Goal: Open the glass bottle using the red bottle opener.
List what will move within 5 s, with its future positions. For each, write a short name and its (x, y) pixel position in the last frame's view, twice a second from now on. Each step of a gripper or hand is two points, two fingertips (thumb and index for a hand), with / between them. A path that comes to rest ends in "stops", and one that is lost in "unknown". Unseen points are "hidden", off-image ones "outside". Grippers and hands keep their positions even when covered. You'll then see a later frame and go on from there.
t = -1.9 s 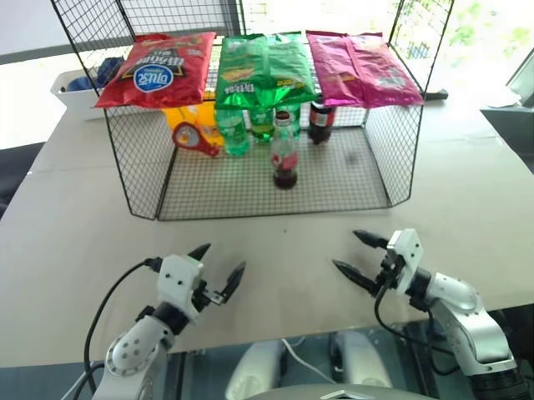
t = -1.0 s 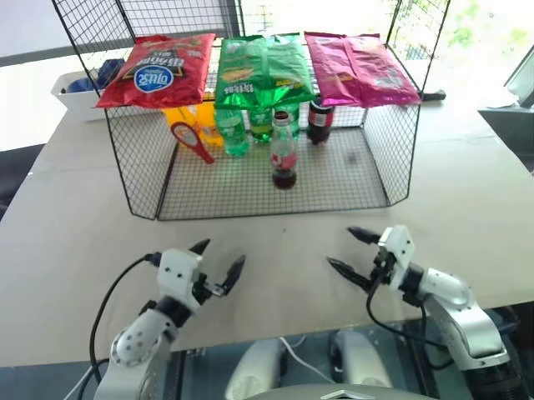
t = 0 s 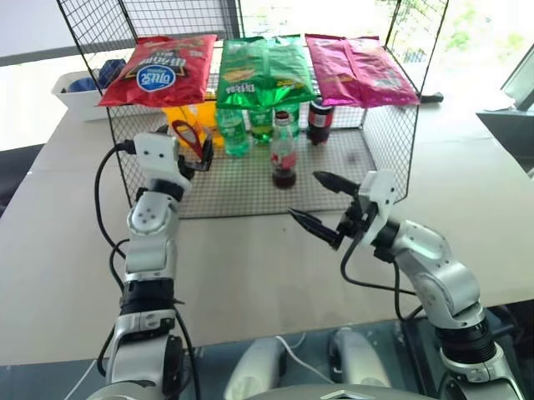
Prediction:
red bottle opener: (189, 138) (185, 132) (176, 132) (174, 138) (168, 137) (175, 129) (220, 137) (287, 168) (298, 184) (302, 188) (341, 170)
left gripper: (166, 125)/(209, 133) (183, 131)/(191, 131) (169, 127)/(176, 129) (166, 126)/(173, 131) (160, 124)/(167, 127) (168, 118)/(175, 120) (218, 125)/(224, 124) (290, 152)/(296, 155) (302, 172)/(307, 174) (305, 174)/(310, 175) (279, 161)/(292, 164)
right gripper: (313, 173)/(288, 209) (313, 173)/(288, 209) (311, 173)/(286, 210) (311, 173)/(286, 210) (312, 173)/(286, 209) (311, 173)/(286, 209) (314, 190)/(293, 226) (296, 212)/(280, 234) (295, 213)/(287, 226) (297, 215)/(291, 222) (336, 191)/(329, 196)

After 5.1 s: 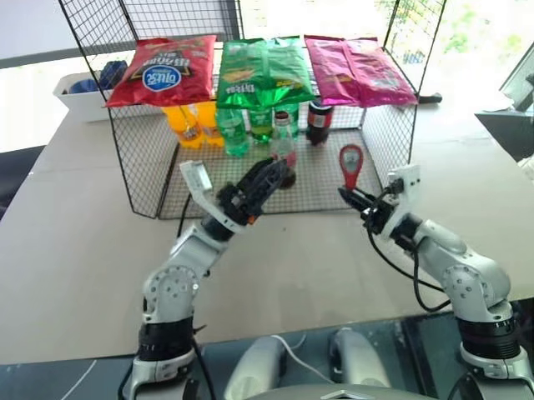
red bottle opener: (350, 165) (345, 161) (350, 156) (352, 152) (358, 142) (364, 132) (358, 140) (343, 153) (310, 181) (301, 179) (298, 177)
glass cola bottle: (284, 153) (284, 153) (284, 153) (283, 152) (284, 170) (291, 200) (293, 210) stops
red bottle cap: (282, 115) (282, 115) (282, 115) (280, 114) (280, 132) (291, 163) (294, 176) stops
left gripper: (273, 157)/(287, 162) (270, 138)/(298, 151) (259, 121)/(293, 138) (274, 132)/(308, 144) (277, 150)/(308, 166) (291, 174)/(321, 198) (304, 169)/(330, 201) (306, 173)/(325, 197) (297, 176)/(321, 193) (295, 175)/(320, 191) (293, 173)/(318, 188)
right gripper: (345, 185)/(338, 189) (342, 180)/(335, 183) (345, 175)/(338, 179) (347, 171)/(340, 174) (354, 161)/(346, 165) (363, 151)/(354, 154) (358, 157)/(350, 160) (348, 167)/(340, 170) (322, 177)/(320, 187) (315, 175)/(314, 184) (310, 171)/(310, 181)
human hand: outside outside outside (515, 157)/(512, 150) (522, 168)/(515, 160) outside outside outside outside outside outside

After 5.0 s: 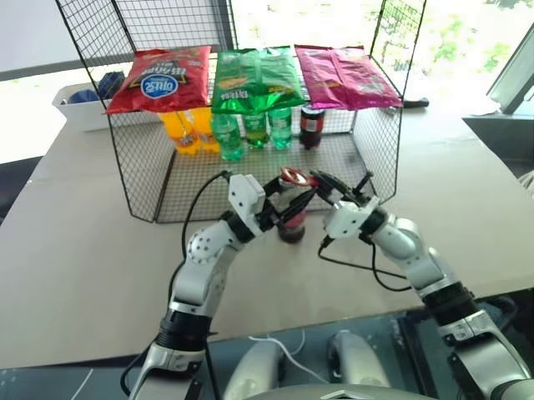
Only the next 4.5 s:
red bottle opener: (298, 177) (298, 174) (300, 172) (304, 171) (308, 169) (320, 136) (321, 138) (332, 166) (310, 193) (293, 187)
red bottle cap: (291, 177) (292, 176) (294, 176) (298, 175) (302, 174) hidden (289, 285) (284, 362) hidden hidden
left gripper: (293, 173)/(318, 188) (293, 173)/(318, 187) (294, 173)/(321, 186) (298, 173)/(325, 186) (302, 173)/(330, 186) (311, 171)/(327, 188) (297, 185)/(326, 212) (294, 194)/(325, 222) (280, 215)/(307, 245) (267, 232)/(290, 262)
right gripper: (310, 171)/(310, 181) (313, 160)/(311, 167) (316, 153)/(312, 159) (318, 149)/(315, 155) (321, 144)/(318, 151) (335, 117)/(332, 125) (336, 124)/(332, 132) (343, 170)/(336, 176) (356, 194)/(337, 214) (377, 202)/(349, 222)

